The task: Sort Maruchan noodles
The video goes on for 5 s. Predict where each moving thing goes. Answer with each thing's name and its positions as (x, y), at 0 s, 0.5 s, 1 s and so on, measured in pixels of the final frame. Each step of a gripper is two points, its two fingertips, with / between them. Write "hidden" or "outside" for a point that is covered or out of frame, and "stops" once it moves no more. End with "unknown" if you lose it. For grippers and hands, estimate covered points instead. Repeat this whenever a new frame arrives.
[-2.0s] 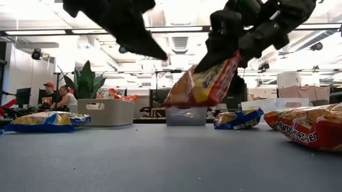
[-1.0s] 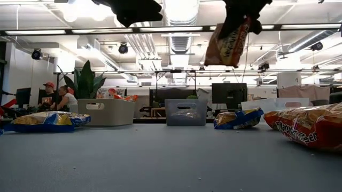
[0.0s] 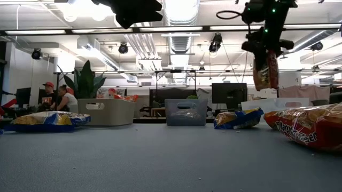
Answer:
red ramen packet: (266, 70) (270, 73) (267, 79) (264, 85) (262, 90) (261, 95) (260, 101) (260, 101) (259, 101) (279, 109) (279, 109)
robot's left gripper: (160, 17)/(160, 8) (160, 18)/(160, 9) (160, 18)/(160, 9) (167, 30)/(167, 23) (168, 30)/(168, 23) (168, 30)/(168, 23) (168, 30)/(168, 23) (168, 30)/(169, 22) (168, 29)/(169, 22) (168, 29)/(169, 21) (173, 28)/(175, 19)
robot's right gripper: (258, 70)/(264, 69) (262, 72)/(268, 71) (262, 75)/(269, 74) (255, 79)/(263, 79) (251, 97)/(257, 95) (250, 104)/(256, 102) (248, 102)/(256, 101) (247, 102)/(255, 101) (243, 94)/(256, 93) (235, 66)/(248, 70) (232, 41)/(242, 50)

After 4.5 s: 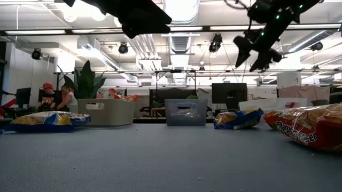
robot's left gripper: (168, 29)/(169, 21) (173, 28)/(175, 19) (178, 32)/(180, 22) (178, 33)/(180, 23) (173, 42)/(176, 33) (153, 69)/(154, 62) (149, 72)/(151, 66) (151, 70)/(153, 64) (137, 82)/(141, 76) (97, 89)/(104, 83) (61, 99)/(71, 102)
robot's right gripper: (235, 66)/(248, 70) (232, 41)/(242, 50) (225, 32)/(232, 43) (225, 31)/(231, 42) (225, 34)/(231, 46) (225, 25)/(228, 42) (221, 54)/(227, 68) (225, 75)/(232, 85) stops

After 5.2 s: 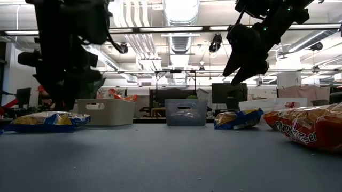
blue and yellow ramen packet: (48, 122) (64, 121) (81, 120) (121, 119) (150, 121) stops
robot's left gripper: (60, 105)/(69, 108) (60, 117)/(69, 123) (72, 121)/(72, 121) (142, 104)/(142, 104) (152, 96)/(153, 95) (147, 94)/(151, 94) (140, 80)/(142, 81) (131, 80)/(132, 78) (131, 81)/(131, 79) (128, 89)/(128, 88) (130, 109)/(130, 109)
robot's right gripper: (224, 76)/(232, 84) (224, 76)/(232, 84) (224, 76)/(232, 84) (224, 76)/(232, 84) (221, 74)/(229, 83) (221, 74)/(229, 83) (221, 73)/(229, 83) (213, 59)/(220, 74) (195, 43)/(200, 66) (181, 72)/(191, 92) (172, 94)/(184, 109)

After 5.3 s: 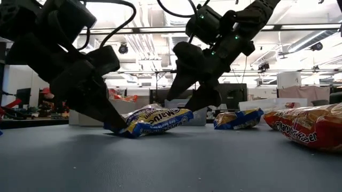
robot's left gripper: (125, 126)/(125, 126) (122, 131)/(122, 131) (122, 132)/(122, 132) (124, 129)/(124, 129) (122, 104)/(121, 102) (127, 51)/(124, 46) (126, 42)/(126, 40) (123, 94)/(121, 93) (116, 131)/(115, 132) (114, 134)/(114, 135) (118, 130)/(118, 131)
robot's right gripper: (168, 100)/(180, 114) (156, 103)/(167, 118) (146, 108)/(155, 125) (147, 109)/(152, 121) (148, 101)/(152, 110) (153, 74)/(156, 84) (175, 40)/(179, 47) (181, 66)/(188, 77) (160, 90)/(173, 111) (141, 101)/(152, 121) (139, 107)/(146, 122)

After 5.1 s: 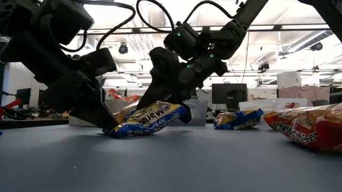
blue and yellow ramen packet: (145, 119) (142, 118) (148, 79) (174, 69) (191, 100) (190, 103) stops
robot's left gripper: (118, 130)/(118, 130) (120, 98)/(117, 97) (122, 38)/(121, 35) (119, 35)/(120, 34) (119, 35)/(120, 34) (118, 38)/(119, 36) (115, 48)/(116, 43) (86, 50)/(74, 32) outside outside outside
robot's right gripper: (139, 107)/(146, 120) (140, 110)/(144, 117) (146, 70)/(149, 78) (174, 54)/(176, 56) (182, 74)/(182, 73) (178, 71)/(179, 71) (178, 56)/(178, 58) (191, 52)/(189, 56) (194, 57)/(193, 60) stops

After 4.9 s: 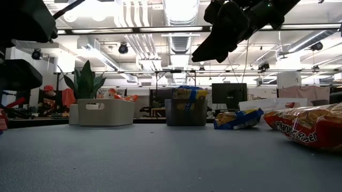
red roast beef ramen packet: (2, 122) hidden (13, 128) (37, 121) (37, 121) (67, 119) (97, 118) stops
robot's left gripper: outside outside (27, 109)/(22, 108) (107, 93)/(107, 93) (10, 74)/(3, 70) (95, 96)/(95, 96) (80, 97)/(78, 98) (67, 122)/(66, 123) (67, 126)/(66, 127) (70, 125)/(69, 125) (73, 123)/(72, 124)
robot's right gripper: (193, 56)/(192, 60) (193, 56)/(192, 60) (193, 56)/(192, 60) (192, 56)/(192, 60) (184, 75)/(183, 79) (176, 66)/(177, 71) (167, 51)/(170, 59) (137, 63)/(146, 79) (111, 89)/(126, 109) (97, 97)/(110, 122) (95, 97)/(107, 121)

